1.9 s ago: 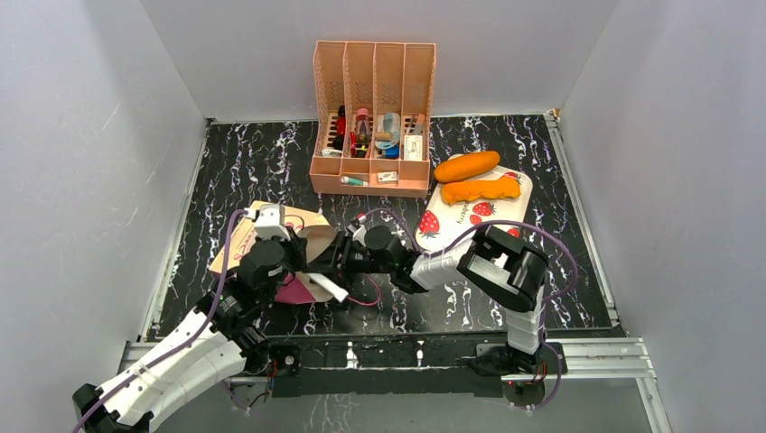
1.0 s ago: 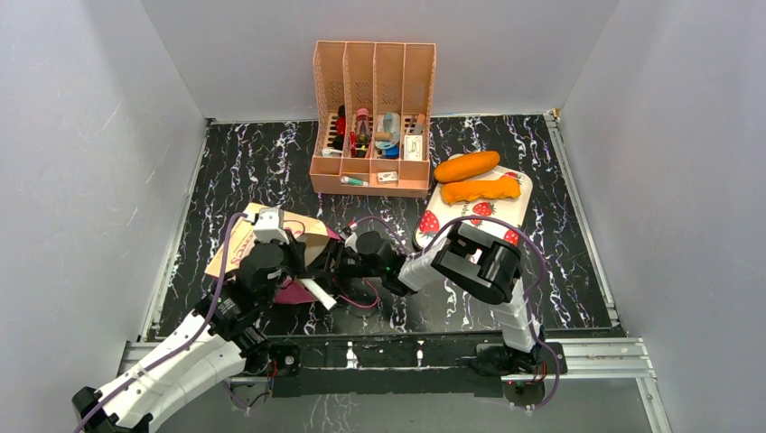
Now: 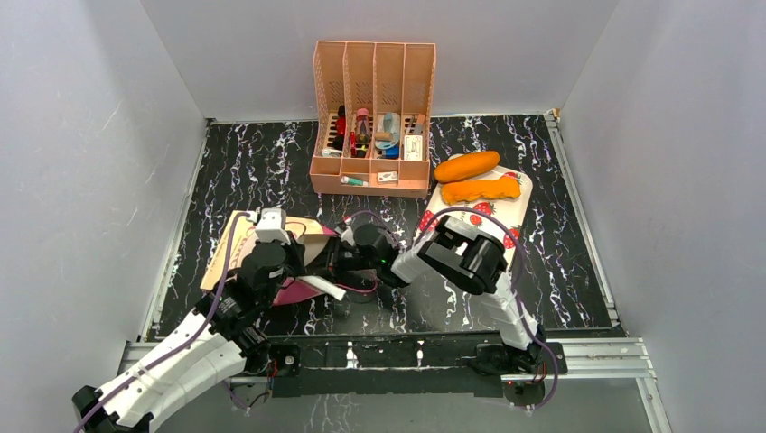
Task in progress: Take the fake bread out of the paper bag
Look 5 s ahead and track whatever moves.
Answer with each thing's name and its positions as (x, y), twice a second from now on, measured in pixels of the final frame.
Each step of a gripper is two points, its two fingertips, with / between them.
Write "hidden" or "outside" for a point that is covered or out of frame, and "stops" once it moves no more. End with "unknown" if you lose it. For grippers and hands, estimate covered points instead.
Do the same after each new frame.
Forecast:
paper bag: (269, 257) (284, 254) (298, 251) (289, 256) (277, 262) (289, 256) (306, 246) (321, 238) (319, 243) (311, 247) (303, 248)
metal tongs: (297, 275) (320, 265) (343, 256) (327, 263) (308, 272) (316, 264) (332, 252) (346, 242) (343, 253) (343, 257) (344, 260)
robot's left gripper: (302, 245)/(303, 245) (319, 230)/(319, 230) (317, 232)/(317, 232) (319, 244)/(319, 244) (316, 247)/(317, 247) (315, 250)/(315, 250) (325, 233)/(325, 233) (333, 224)/(334, 224) (329, 228)/(332, 230) (332, 252)/(333, 253) (316, 246)/(316, 246)
robot's right gripper: (301, 274)/(301, 275) (339, 258)/(340, 259) (343, 257)/(344, 259) (322, 275)/(327, 282) (302, 267)/(309, 277) (306, 270)/(306, 270) (337, 252)/(337, 252) (350, 246)/(350, 246) (349, 258)/(349, 258) stops

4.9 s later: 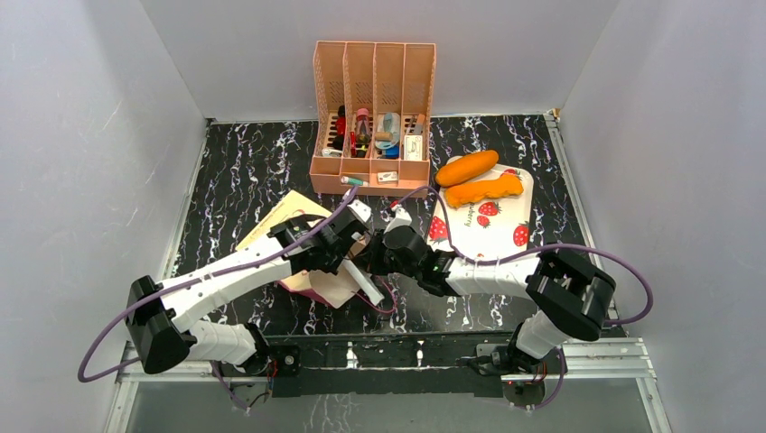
metal tongs: (345, 260) (343, 265) (336, 264) (334, 266) (334, 269) (334, 274) (334, 273) (335, 273) (339, 275) (335, 276) (334, 269)
robot's left gripper: (327, 257)/(327, 257) (315, 242)/(315, 242) (314, 240)/(314, 240) (316, 243)/(316, 243) (320, 243)/(320, 243) (318, 248)/(318, 248) (313, 253)/(313, 253) (312, 251)/(312, 251) (321, 240)/(321, 240) stops
robot's right gripper: (352, 260)/(352, 260) (350, 269)/(350, 269) (340, 257)/(341, 257) (339, 266)/(357, 257) (330, 273)/(354, 259) (329, 277)/(354, 261) (327, 275)/(343, 264) (332, 274)/(339, 269) (329, 276)/(335, 273) (337, 267)/(341, 269) (333, 273)/(338, 278)

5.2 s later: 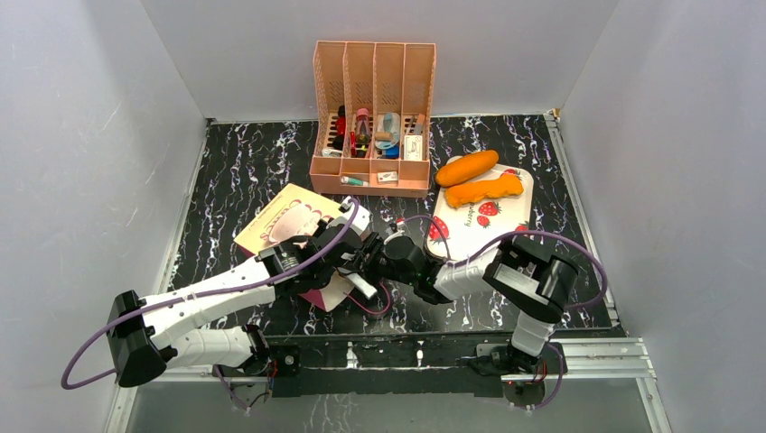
metal tongs: (334, 263) (331, 261) (323, 256) (316, 254) (309, 255) (302, 256) (318, 258) (352, 267) (396, 277) (431, 261) (472, 249)
oval bread slice: hidden hidden hidden hidden hidden hidden hidden hidden (361, 227) (416, 206) (481, 195)
robot's left gripper: (324, 240)/(324, 240) (325, 242)/(325, 242) (324, 242)/(324, 242) (323, 242)/(323, 242) (325, 242)/(325, 242) (323, 242)/(323, 242) (317, 234)/(317, 234) (315, 227)/(315, 227) (308, 218)/(308, 218) (309, 217)/(309, 217) (317, 219)/(317, 219)
robot's right gripper: (333, 263)/(338, 271) (330, 257)/(335, 266) (326, 252)/(331, 261) (319, 245)/(324, 255) (313, 251)/(318, 260) (310, 253)/(311, 254) (327, 257)/(328, 259) (363, 268)/(364, 270) (406, 269)/(407, 271) (446, 253)/(448, 256) (482, 253)/(483, 257)

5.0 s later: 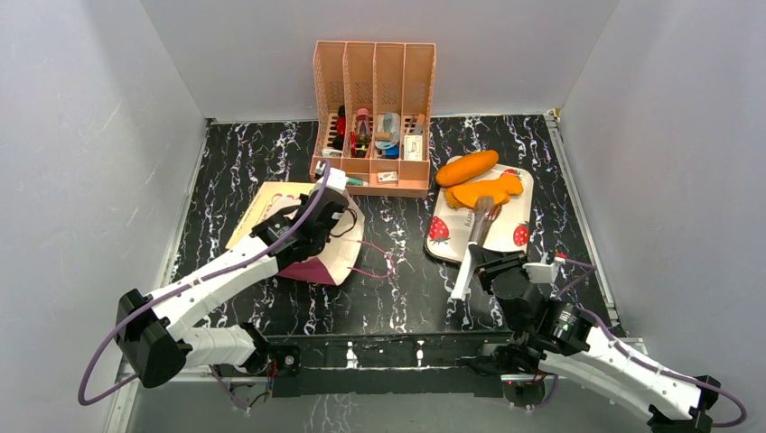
paper bag: (298, 233) (307, 234) (312, 235) stops
oval bread slice: (481, 195) (495, 207) (505, 213) (509, 211) (510, 212) (510, 212) (511, 210) stops
robot's left gripper: (314, 219)/(314, 219) (321, 220)/(321, 220) (327, 223)/(327, 223) stops
robot's right gripper: (471, 249)/(472, 253) (485, 257)/(486, 261) (478, 250)/(479, 254) (482, 245)/(483, 253) (476, 248)/(479, 259) (475, 246)/(478, 258) (477, 251)/(480, 262) (478, 251)/(480, 263) (470, 259)/(474, 272) (460, 257)/(466, 272) (454, 256)/(458, 264)

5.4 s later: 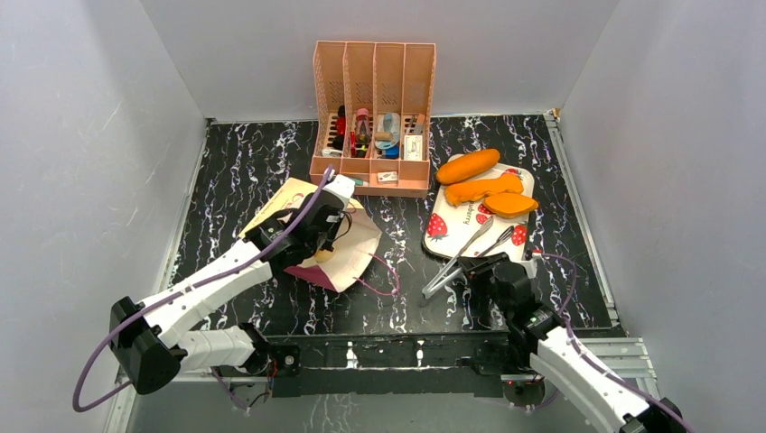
paper bag: (312, 236) (310, 238) (300, 241) (289, 244) (279, 248) stops
metal tongs: (464, 260) (455, 265) (403, 270) (389, 259) (381, 246) (375, 249) stops
robot's left gripper: (326, 228)/(326, 228) (322, 228)/(322, 228) (313, 236)/(313, 236) (300, 241)/(300, 241) stops
robot's right gripper: (459, 261)/(460, 264) (449, 268)/(451, 271) (392, 271)/(396, 272) (365, 257)/(373, 258) (370, 245)/(384, 243) (368, 256)/(384, 249) (366, 254)/(382, 248) (373, 253)/(388, 247) (383, 249)/(383, 249) (382, 244)/(382, 244) (374, 244)/(381, 241)

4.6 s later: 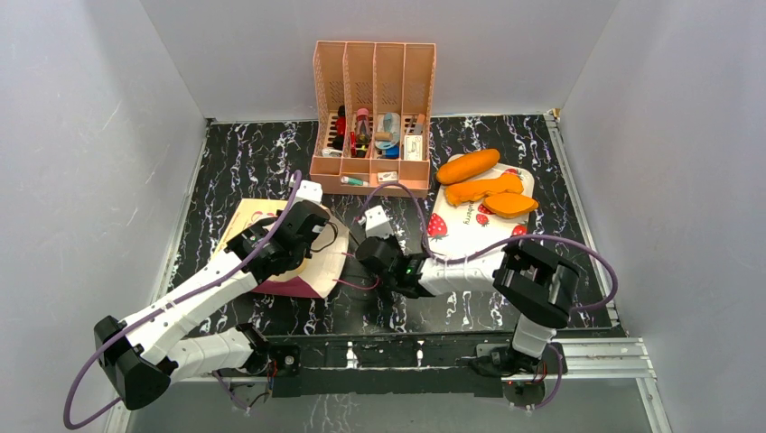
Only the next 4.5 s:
paper bag: (281, 249) (279, 249) (279, 250) (280, 251) (280, 252) (280, 252) (286, 254) (291, 260) (295, 262) (299, 255)
metal tongs: (373, 250) (370, 248) (370, 248) (370, 248) (370, 248) (370, 248) (379, 245) (393, 246) (403, 257) (410, 277)
robot's left gripper: (295, 238)/(295, 238) (296, 241)/(296, 241) (295, 245)/(295, 245) (296, 245)/(296, 245) (296, 246)/(296, 246) (294, 246)/(294, 246) (303, 252)/(303, 252) (315, 264)/(315, 264) (327, 253)/(327, 253) (330, 245)/(330, 245)
robot's right gripper: (381, 245)/(381, 245) (376, 243)/(380, 241) (363, 232)/(393, 222) (360, 222)/(391, 214) (359, 248)/(388, 237) (364, 245)/(383, 239) (372, 251)/(381, 248) (389, 247)/(396, 245) (404, 265)/(410, 263) (400, 290)/(405, 287)

